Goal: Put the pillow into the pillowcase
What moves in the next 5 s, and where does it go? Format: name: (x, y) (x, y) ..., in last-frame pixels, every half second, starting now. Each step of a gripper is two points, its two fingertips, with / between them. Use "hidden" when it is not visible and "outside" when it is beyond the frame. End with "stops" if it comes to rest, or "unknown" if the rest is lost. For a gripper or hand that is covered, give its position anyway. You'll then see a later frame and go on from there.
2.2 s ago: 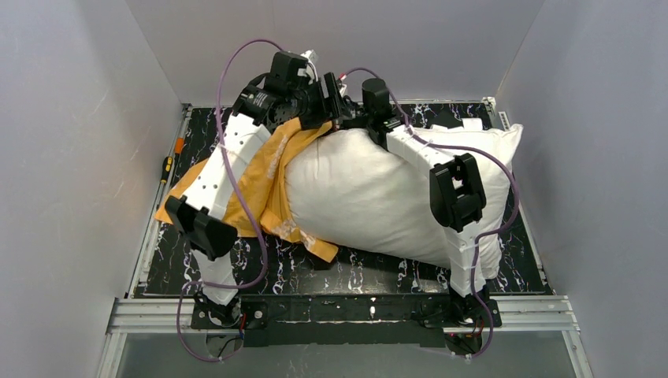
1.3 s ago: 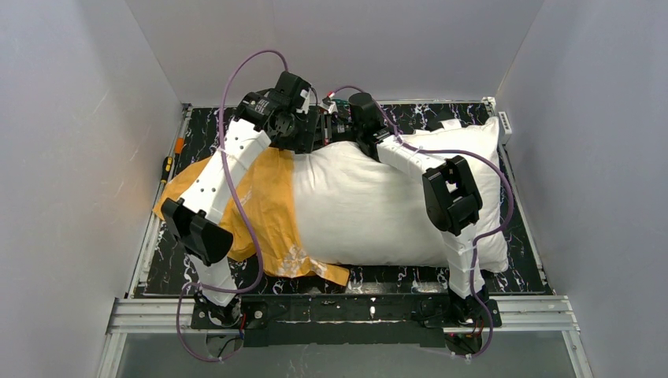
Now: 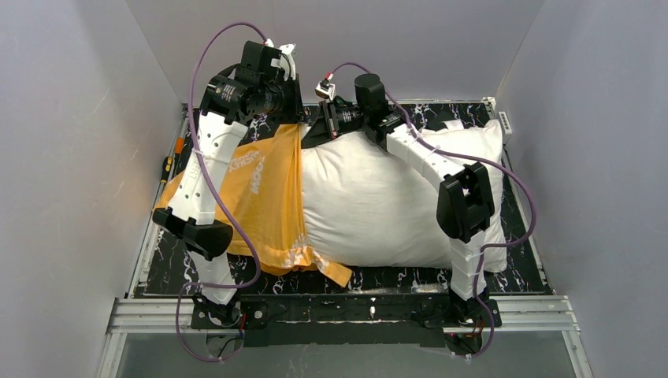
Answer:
white pillow: (397, 200) (395, 199) (403, 197) (421, 204) (421, 203) (422, 198) (422, 194) (424, 185) (425, 179) (424, 188) (424, 190)
orange pillowcase: (254, 200) (255, 197) (264, 186) (285, 184) (287, 178) (283, 172) (279, 165) (284, 164) (293, 167) (287, 190) (285, 196)
robot's left gripper: (306, 117)/(306, 117) (324, 111)/(324, 111) (349, 133)/(349, 133) (363, 137)/(372, 140) (295, 175)/(324, 176) (305, 234)/(315, 229) (318, 229)/(318, 229) (325, 229)/(328, 229) (297, 181)/(319, 183) (308, 114)/(328, 112) (305, 134)/(325, 133)
robot's right gripper: (298, 148)/(298, 148) (290, 140)/(290, 140) (315, 130)/(316, 131) (338, 129)/(338, 130) (340, 122)/(340, 123) (340, 117)/(340, 118) (339, 103)/(339, 104) (340, 91)/(340, 92) (334, 110)/(334, 110) (327, 138)/(328, 138) (328, 140)/(328, 140)

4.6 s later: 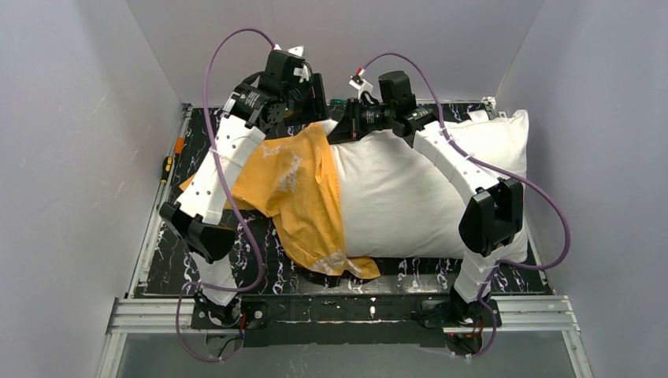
white pillow: (424, 190) (424, 190) (422, 190) (418, 192) (414, 194) (412, 196) (424, 201) (438, 205) (449, 205) stops
orange pillowcase: (286, 194) (285, 196) (282, 194) (284, 187) (286, 179) (290, 173) (306, 177) (321, 175) (326, 165) (319, 161) (314, 163)
robot's left gripper: (311, 116)/(328, 115) (309, 136)/(321, 136) (303, 124)/(303, 124) (318, 112)/(318, 112) (328, 106)/(328, 106) (371, 106)/(371, 106) (371, 151)/(373, 152) (345, 134)/(370, 135) (322, 167)/(350, 164) (303, 220)/(323, 205) (322, 220)/(331, 210)
robot's right gripper: (327, 141)/(328, 141) (328, 140)/(328, 140) (327, 141)/(327, 141) (306, 153)/(307, 152) (306, 135)/(307, 135) (318, 119)/(318, 119) (330, 136)/(335, 142) (362, 130)/(387, 134) (398, 117)/(429, 118) (387, 148)/(417, 145) (368, 198)/(370, 197)

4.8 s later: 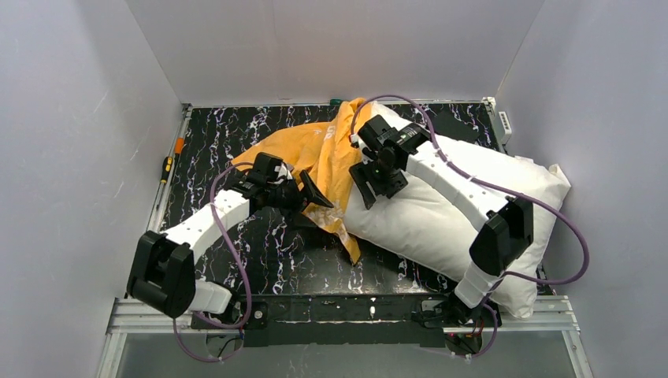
white pillow: (449, 203) (447, 204) (447, 204) (440, 201) (402, 190) (390, 190) (388, 185) (390, 185) (388, 184) (384, 190) (344, 219)
orange pillowcase: (314, 163) (312, 164) (310, 164) (304, 161) (285, 141) (280, 133) (283, 123) (276, 129) (275, 135) stops
robot's left gripper: (317, 223)/(331, 208) (321, 213)/(332, 203) (304, 217)/(322, 204) (309, 221)/(325, 206) (298, 219)/(316, 206) (293, 217)/(301, 211) (309, 187)/(309, 187) (332, 220)/(333, 220) (306, 202)/(327, 198) (284, 198)/(303, 180) (295, 178)/(312, 161)
robot's right gripper: (367, 206)/(387, 196) (336, 162)/(336, 162) (354, 168)/(382, 162) (380, 209)/(384, 208) (331, 177)/(331, 177) (323, 168)/(323, 168) (327, 145)/(327, 145) (331, 146)/(331, 146) (360, 109)/(379, 119) (387, 147)/(405, 159) (343, 165)/(359, 181)

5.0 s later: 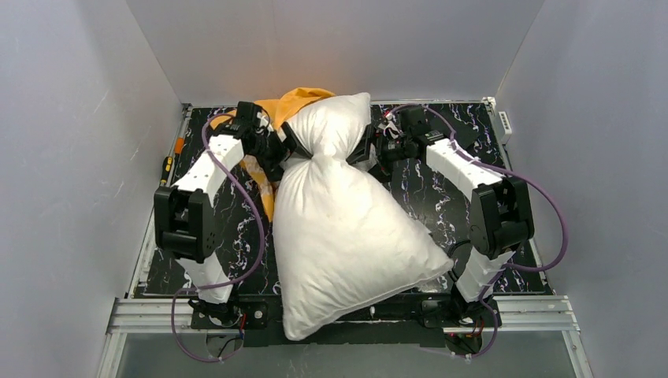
white pillow: (341, 221) (297, 215) (299, 215) (302, 215) (305, 215) (301, 214) (291, 212) (289, 213) (289, 215) (288, 218) (287, 220)
orange pillowcase: (271, 134) (302, 113) (299, 113) (295, 114) (291, 115) (292, 116) (303, 114) (305, 114) (322, 123) (345, 135) (369, 147)
robot's left gripper: (295, 176)/(312, 159) (284, 148)/(306, 136) (274, 163)/(297, 151) (295, 174)/(323, 166) (330, 141)/(360, 149) (338, 127)/(354, 135) (316, 126)/(316, 126) (308, 125)/(309, 125) (304, 123)/(305, 123) (312, 133)/(313, 133) (321, 144)/(322, 144)
robot's right gripper: (343, 164)/(358, 181) (324, 175)/(342, 192) (355, 141)/(377, 147) (379, 118)/(397, 131) (364, 130)/(366, 134) (348, 115)/(348, 122) (366, 111)/(378, 126) (350, 129)/(365, 138) (352, 146)/(352, 146) (377, 172)/(377, 172) (377, 165)/(391, 170)

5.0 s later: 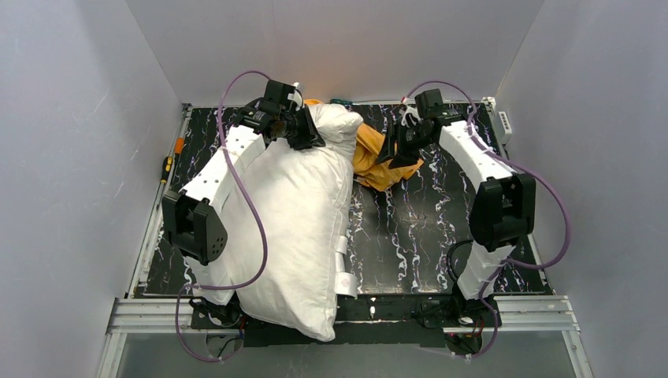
white pillow: (287, 220) (287, 220) (286, 220) (287, 221) (292, 226) (295, 228) (299, 226) (303, 224) (302, 226) (301, 231) (305, 234)
orange pillowcase: (371, 148) (373, 151) (373, 151) (377, 151) (391, 149) (397, 155) (401, 153) (404, 151) (407, 156) (412, 162) (416, 160)
robot's left gripper: (322, 144)/(322, 144) (322, 144)/(322, 144) (321, 145)/(321, 144) (318, 144)/(318, 144) (329, 150)/(343, 151) (364, 138)/(372, 138) (355, 145)/(356, 145) (371, 139)/(371, 139) (366, 152)/(374, 150) (361, 109)/(369, 107) (371, 153)/(372, 153)
robot's right gripper: (375, 162)/(389, 167) (355, 151)/(369, 152) (364, 145)/(380, 145) (366, 154)/(366, 154) (370, 138)/(370, 138) (369, 137)/(369, 137) (380, 132)/(380, 132) (368, 119)/(368, 119) (369, 159)/(369, 159) (373, 171)/(373, 171) (392, 144)/(392, 144)

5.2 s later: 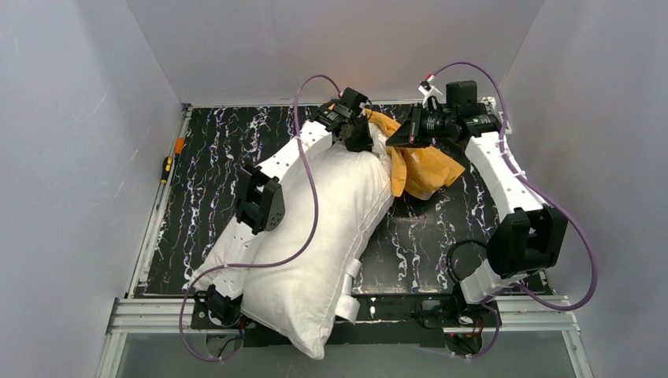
orange pillowcase: (417, 159) (417, 161) (417, 164) (416, 161) (412, 161) (403, 157) (397, 152) stops
robot's left gripper: (372, 151)/(372, 151) (360, 148)/(370, 146) (370, 145)/(382, 141) (378, 159)/(378, 159) (384, 148)/(384, 148) (340, 156)/(354, 151) (297, 197)/(314, 194) (302, 199)/(318, 196) (303, 198)/(318, 195) (320, 185)/(326, 184) (312, 160)/(321, 158)
robot's right gripper: (386, 141)/(386, 141) (373, 158)/(373, 158) (376, 170)/(376, 170) (400, 153)/(400, 153) (377, 167)/(377, 167) (373, 181)/(373, 181) (367, 160)/(386, 160) (362, 121)/(383, 118) (368, 124)/(368, 124) (356, 141)/(356, 141) (350, 161)/(357, 161)

